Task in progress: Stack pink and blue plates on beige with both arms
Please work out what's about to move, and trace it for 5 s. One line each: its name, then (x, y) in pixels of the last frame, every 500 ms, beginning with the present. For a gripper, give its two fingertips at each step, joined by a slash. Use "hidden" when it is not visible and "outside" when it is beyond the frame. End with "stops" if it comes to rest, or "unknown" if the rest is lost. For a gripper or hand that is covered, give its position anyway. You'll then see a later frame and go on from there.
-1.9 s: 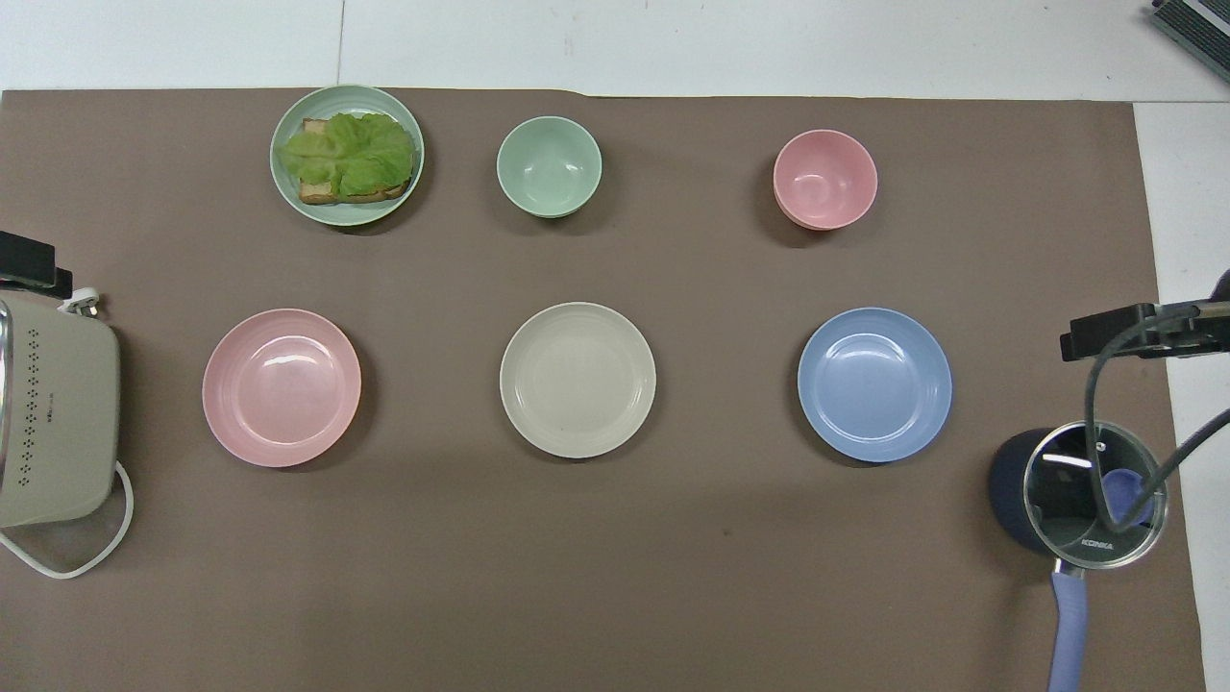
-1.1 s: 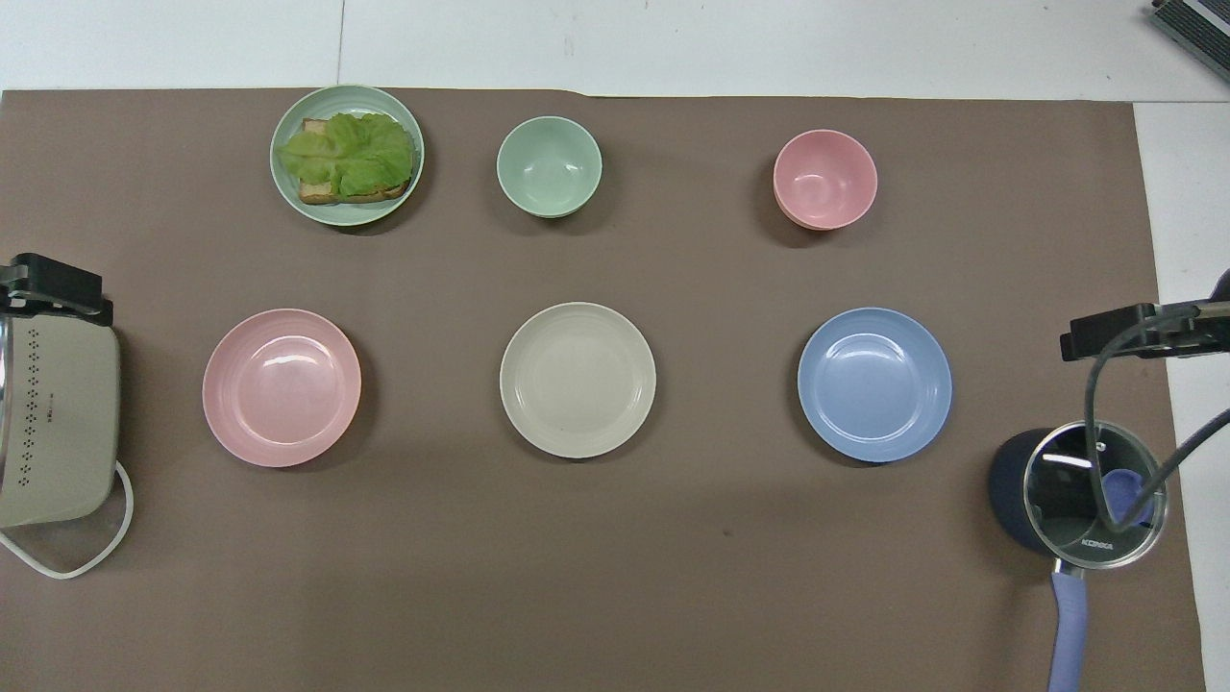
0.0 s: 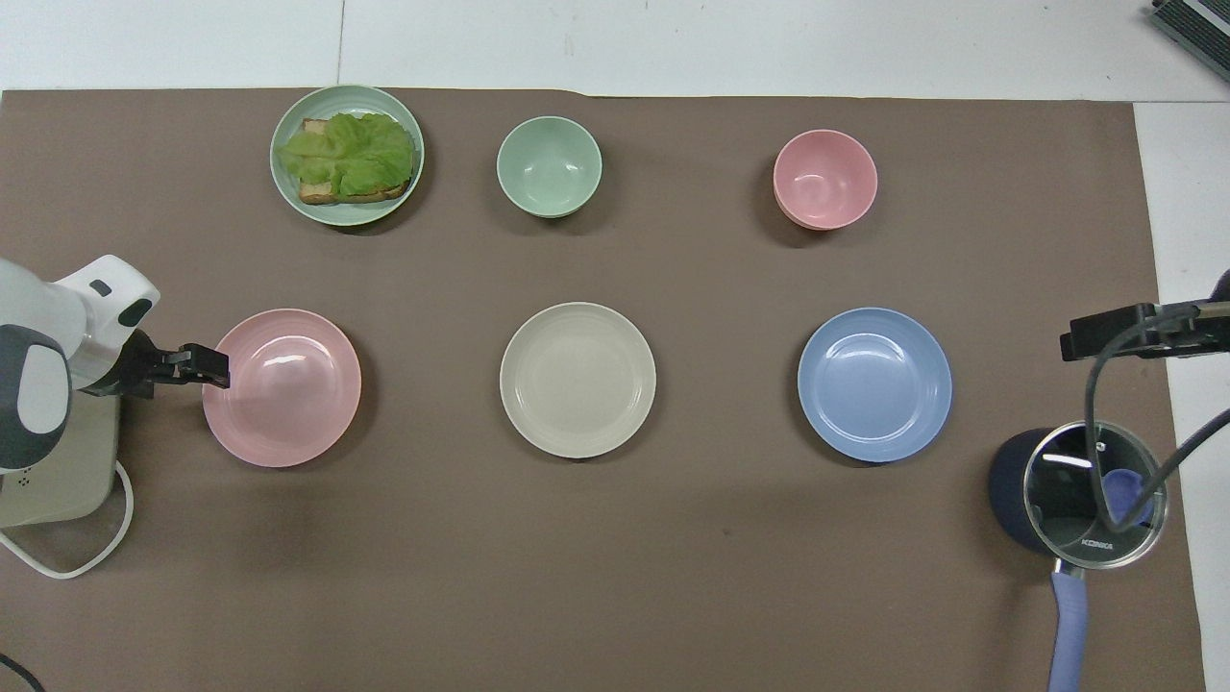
pink plate: (281, 386) (281, 386) (284, 394) (281, 387) (282, 371) (355, 367) (493, 365) (563, 375) (572, 375) stops
robot's left gripper: (218, 377)/(146, 387) (239, 399)/(171, 408) (223, 408)/(198, 412) (188, 407)/(183, 407) (188, 389)/(184, 391) (267, 383)/(263, 385) (409, 383)/(405, 384) (488, 395)/(484, 396) (499, 395)/(495, 396) (508, 391)/(490, 397) (523, 378)/(461, 398)

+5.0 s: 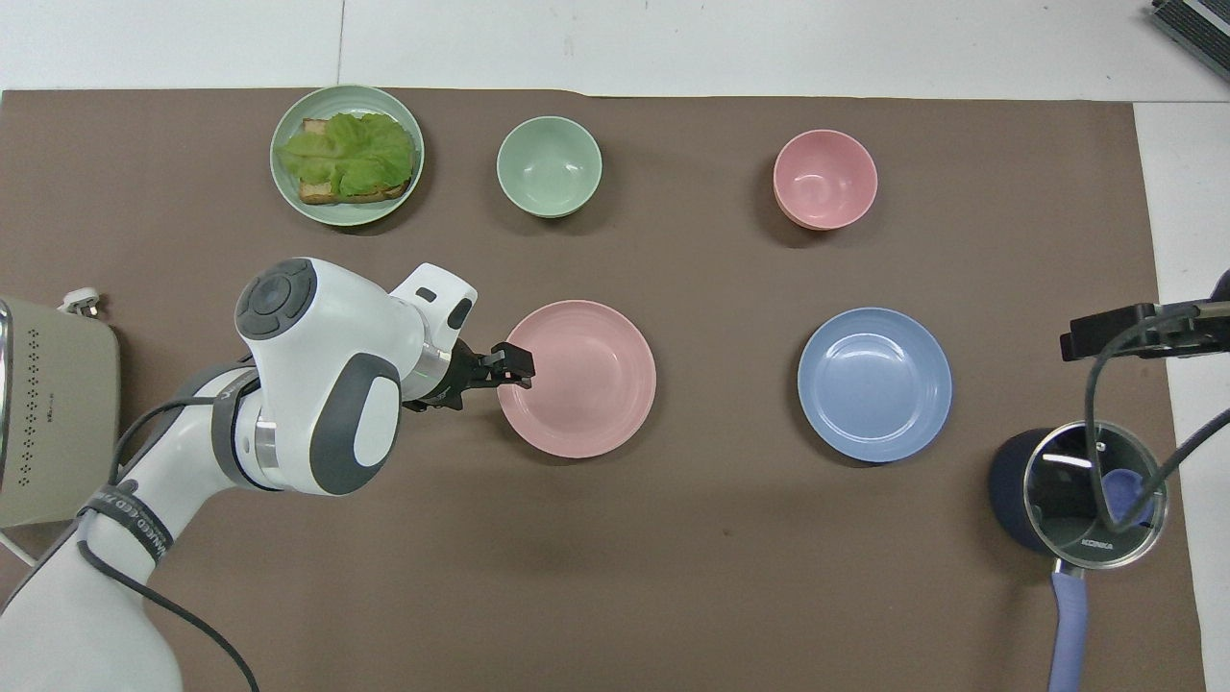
blue plate: (874, 384) (874, 384) (874, 384) (874, 384) (874, 384) (874, 384) (874, 384) (875, 385) (878, 388) (890, 381) (851, 362)
robot's left gripper: (522, 377)/(460, 397) (425, 347)/(360, 368) (264, 338)/(187, 351) (175, 314)/(82, 319) (120, 298)/(11, 301) (97, 300)/outside stops
robot's right gripper: (1176, 343)/(1069, 346) (1176, 343)/(1069, 346) (1176, 343)/(1069, 346) (1173, 341)/(1066, 345) (1148, 333)/(1048, 340) (1057, 342)/(980, 355) (995, 364)/(930, 376) (987, 374)/(927, 386) (952, 384)/(942, 385) (965, 367)/(962, 368) (945, 345)/(941, 346)

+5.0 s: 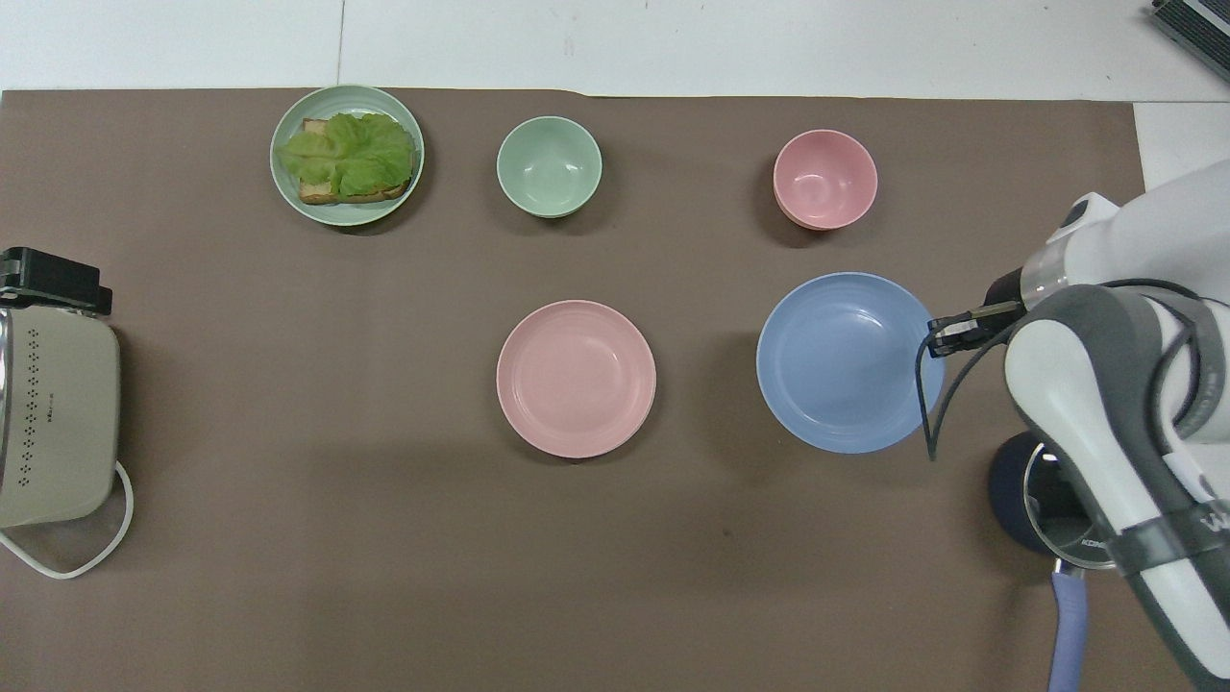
blue plate: (849, 361) (713, 357) (610, 360) (567, 369) (567, 369) (573, 366) (577, 377) stops
robot's right gripper: (941, 345)/(938, 346) (798, 350)/(795, 350) (682, 372)/(679, 371) (648, 377)/(645, 376) (650, 372)/(647, 372) (653, 374)/(649, 373) (679, 373)/(642, 367) (749, 323)/(680, 317) (871, 289)/(793, 284) (935, 301)/(843, 296) (1018, 318)/(915, 307)

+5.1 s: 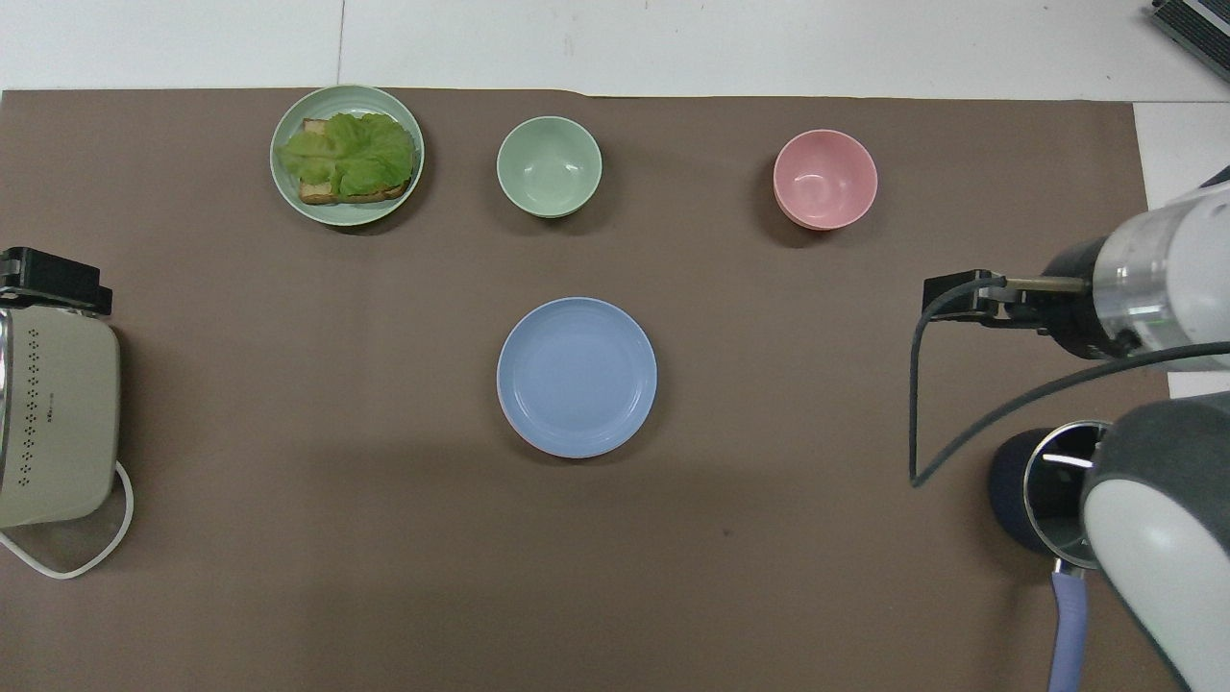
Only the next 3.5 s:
robot's right gripper: (1043, 320)/(939, 307) (1169, 337)/(1055, 324) (1171, 353)/(1060, 341) (1201, 359)/(1091, 348) (1206, 356)/(1097, 348) stops

